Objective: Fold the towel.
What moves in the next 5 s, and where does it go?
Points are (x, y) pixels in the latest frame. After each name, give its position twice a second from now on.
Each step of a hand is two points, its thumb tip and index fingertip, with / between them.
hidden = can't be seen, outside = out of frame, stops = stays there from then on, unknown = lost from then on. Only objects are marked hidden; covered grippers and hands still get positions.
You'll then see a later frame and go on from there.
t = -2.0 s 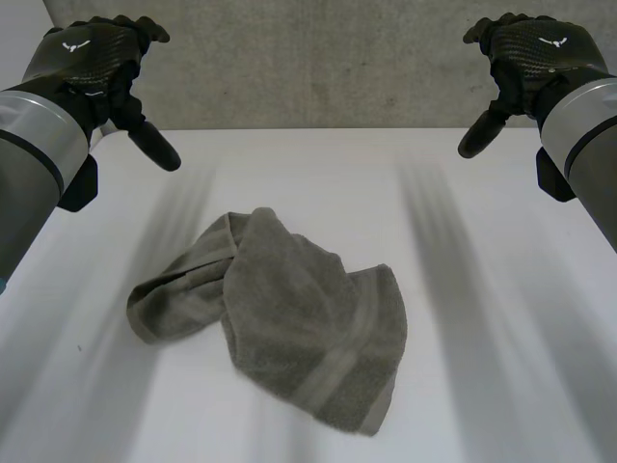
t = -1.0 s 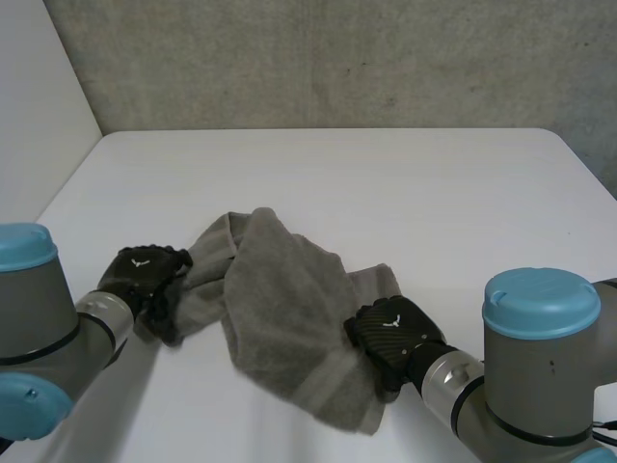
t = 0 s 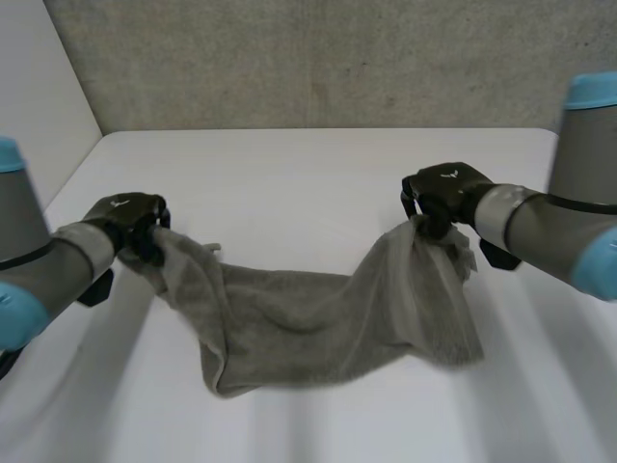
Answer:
gray towel: (311, 308) (306, 302) (304, 303) (300, 300) (296, 294) (295, 286) (304, 272) (305, 260) (284, 242) (317, 215) (384, 175)
left robot hand: (158, 260)/(166, 231) (160, 248)/(167, 166) (135, 313)/(166, 231) (121, 335)/(157, 263) (135, 318)/(166, 249) (148, 305)/(176, 238) (159, 302)/(184, 245) (159, 259)/(170, 234) (122, 169)/(128, 150) (128, 136)/(135, 115) (154, 114)/(157, 78)
right robot hand: (431, 231)/(410, 213) (459, 235)/(431, 162) (469, 315)/(423, 243) (462, 343)/(421, 288) (455, 319)/(423, 278) (457, 287)/(434, 261) (486, 237)/(478, 220) (506, 225)/(498, 209) (524, 158)/(508, 143) (458, 93)/(442, 76) (455, 42)/(438, 22)

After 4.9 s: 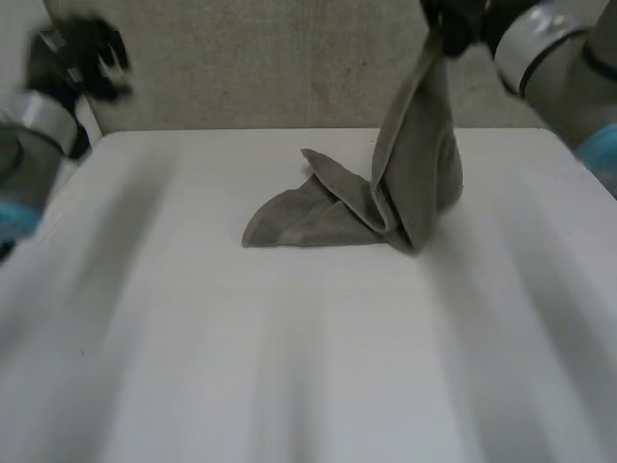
gray towel: (383, 180) (389, 154) (426, 188) (435, 231) (441, 240) (423, 254) (390, 272) (357, 289) (299, 63) (292, 231) (301, 237)
left robot hand: (126, 92)/(126, 67) (264, 204)/(281, 123) (309, 221)/(332, 184) (356, 246)/(376, 175) (354, 294)/(389, 230) (321, 295)/(356, 243) (269, 265)/(292, 228) (216, 235)/(228, 212) outside (202, 274)/(218, 257) (204, 268)/(221, 243)
right robot hand: (452, 49)/(435, 28) (468, 14)/(449, 0) outside (590, 1)/(559, 0) (586, 23)/(564, 6) (551, 79)/(532, 57) (495, 158)/(475, 138) (439, 237)/(418, 220) outside (435, 277)/(410, 246) (405, 304)/(376, 248)

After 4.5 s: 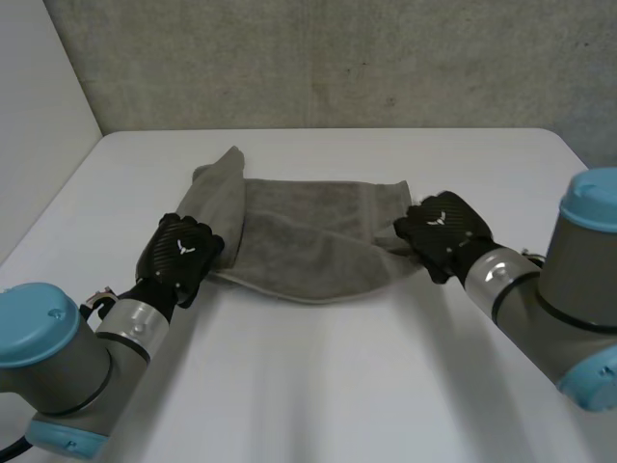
gray towel: (292, 231) (301, 237) (311, 243) (313, 247) (311, 250) (310, 252) (309, 251) (311, 251) (313, 252) (314, 241) (308, 244)
left robot hand: (202, 274)/(218, 257) (204, 268)/(221, 243) (205, 261)/(224, 229) (201, 264)/(222, 220) (190, 298)/(219, 223) (161, 304)/(188, 214) (138, 291)/(159, 203) (157, 301)/(179, 214) (197, 314)/(221, 229) (197, 290)/(211, 232) (137, 261)/(147, 228)
right robot hand: (435, 277)/(410, 246) (405, 304)/(376, 248) (375, 331)/(342, 250) (353, 346)/(324, 260) (402, 345)/(370, 270) (436, 346)/(406, 283) (433, 335)/(410, 290) (451, 302)/(432, 271) (475, 285)/(461, 255) (486, 274)/(473, 244) (518, 255)/(496, 223)

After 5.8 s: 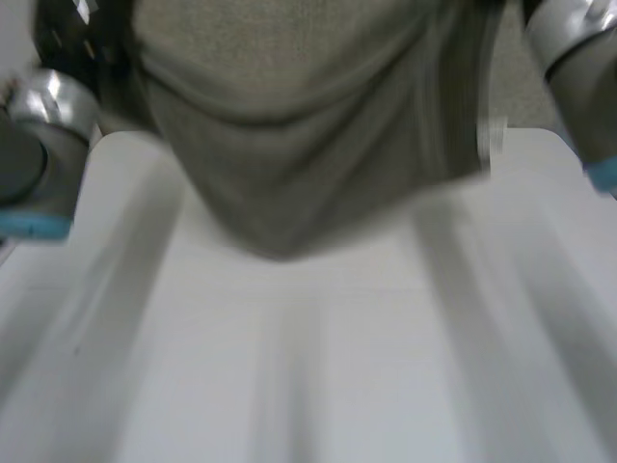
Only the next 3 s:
gray towel: (313, 130) (295, 194) (289, 231) (297, 231) (300, 254) (310, 275) (317, 266)
left robot hand: (121, 77)/(131, 49) (131, 208)/(147, 176) (137, 287)/(156, 254) (129, 289)/(147, 257) (96, 296)/(116, 257) (110, 275)/(131, 240) (156, 228)/(173, 200)
right robot hand: (501, 2)/(477, 0) (460, 175)/(436, 156) (455, 278)/(433, 247) (486, 279)/(466, 244) (509, 298)/(482, 268) (520, 284)/(487, 261) (490, 249)/(467, 230)

